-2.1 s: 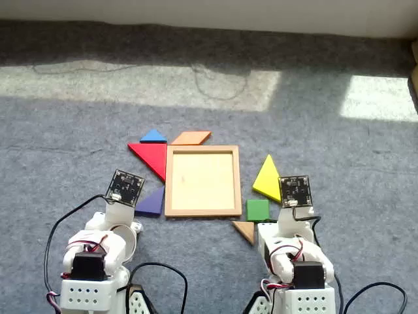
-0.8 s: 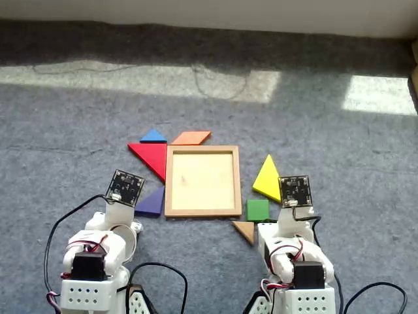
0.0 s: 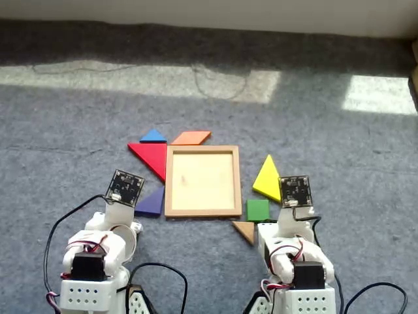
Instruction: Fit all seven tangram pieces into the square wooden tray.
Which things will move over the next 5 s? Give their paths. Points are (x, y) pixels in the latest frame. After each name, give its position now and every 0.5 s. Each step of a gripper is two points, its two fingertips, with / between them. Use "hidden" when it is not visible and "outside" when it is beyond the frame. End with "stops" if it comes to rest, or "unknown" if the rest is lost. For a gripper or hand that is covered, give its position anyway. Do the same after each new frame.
yellow large triangle: (270, 183) (270, 183) (270, 183) (270, 183) (270, 183) (270, 183) (270, 183) (274, 185) (275, 188) stops
green square: (257, 211) (257, 211) (257, 211) (257, 211) (257, 211) (257, 211) (257, 211) (257, 211) (257, 213) (257, 215) (258, 219)
right gripper: (282, 222)/(290, 222) (290, 213)/(310, 218) (288, 190)/(313, 190) (261, 191)/(291, 184) (250, 191)/(281, 182) (248, 188)/(279, 177) (249, 192)/(279, 182) (251, 192)/(283, 183) (252, 191)/(283, 181) (253, 202)/(282, 188) (254, 205)/(282, 187)

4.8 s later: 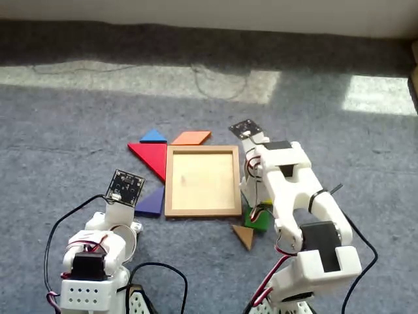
yellow large triangle: (276, 190) (276, 191) (276, 192) hidden hidden hidden (230, 179) stops
right gripper: (253, 205)/(282, 187) (255, 205)/(282, 187) (253, 204)/(279, 186) (239, 195)/(266, 184) (226, 187)/(252, 183) (214, 182)/(240, 180) (213, 181)/(238, 179) (213, 179)/(238, 176) (214, 182)/(239, 177) (212, 179)/(238, 175) (214, 170)/(241, 166)

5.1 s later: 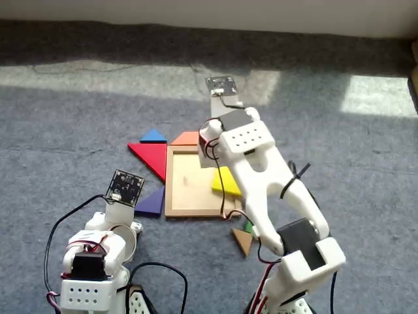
yellow large triangle: (229, 179) (229, 179) (212, 184) (212, 184) hidden hidden (223, 181) stops
right gripper: (214, 167)/(242, 164) (243, 174)/(265, 170) (230, 192)/(244, 185) (201, 191)/(217, 183) (210, 205)/(224, 198) (218, 192)/(232, 185) (237, 198)/(251, 193) (248, 222)/(269, 221) (245, 226)/(271, 224) (251, 220)/(274, 216) (248, 210)/(266, 204)

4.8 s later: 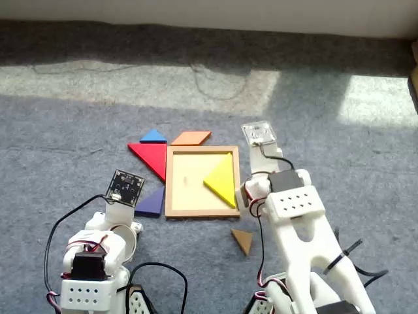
right gripper: (255, 216)/(275, 211) (236, 202)/(253, 194) (216, 188)/(232, 177) (197, 175)/(210, 160) (195, 178)/(210, 160) (196, 182)/(213, 163) (214, 204)/(233, 187) (233, 237)/(251, 222) (239, 250)/(255, 236) (242, 249)/(254, 237) (242, 235)/(253, 226)

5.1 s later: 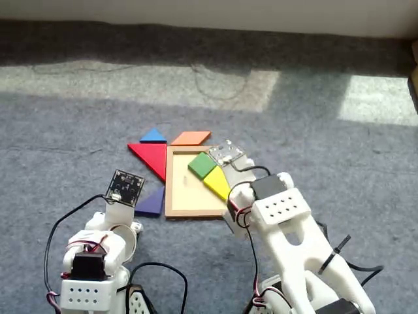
left gripper: (124, 221)/(132, 223) (124, 221)/(132, 223) (124, 221)/(132, 223) (124, 221)/(132, 223) (124, 221)/(132, 223) (124, 221)/(132, 223) (124, 221)/(132, 223) (124, 221)/(132, 223) (124, 221)/(132, 223) (116, 215)/(124, 217) (98, 194)/(108, 195)
right gripper: (242, 231)/(253, 222) (228, 213)/(239, 203) (198, 188)/(212, 184) (191, 185)/(205, 182) (186, 183)/(201, 180) (182, 179)/(201, 175) (195, 173)/(214, 168) (229, 181)/(250, 177) (265, 195)/(288, 194) (288, 212)/(310, 214) (286, 218)/(305, 219)

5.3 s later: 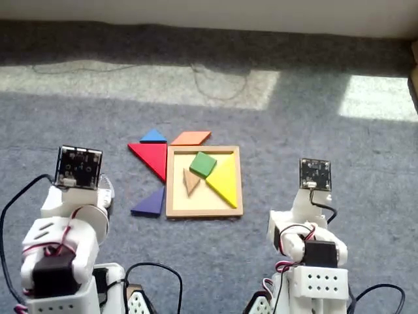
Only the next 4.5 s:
green square: (203, 165) (203, 165) (203, 165) (203, 165) (203, 166) (204, 170) stops
brown small triangle: (191, 181) (191, 181) (191, 181) (191, 181) (192, 183) (196, 188) (196, 189) stops
square wooden tray: (204, 181) (204, 181) (204, 181) (204, 181) (205, 182) (209, 186) stops
red large triangle: (152, 157) (152, 157) (152, 157) (152, 157) (151, 158) (146, 164) (145, 165) (144, 166) stops
left gripper: (89, 178)/(101, 178) (98, 169)/(136, 166) (123, 166)/(163, 158) (132, 156)/(167, 145) (133, 154)/(169, 144) (133, 166)/(167, 158) (134, 166)/(170, 158) (138, 165)/(177, 159) (127, 167)/(166, 162) (128, 169)/(165, 162)
right gripper: (287, 222)/(304, 224) (284, 229)/(300, 231) (283, 234)/(297, 235) stops

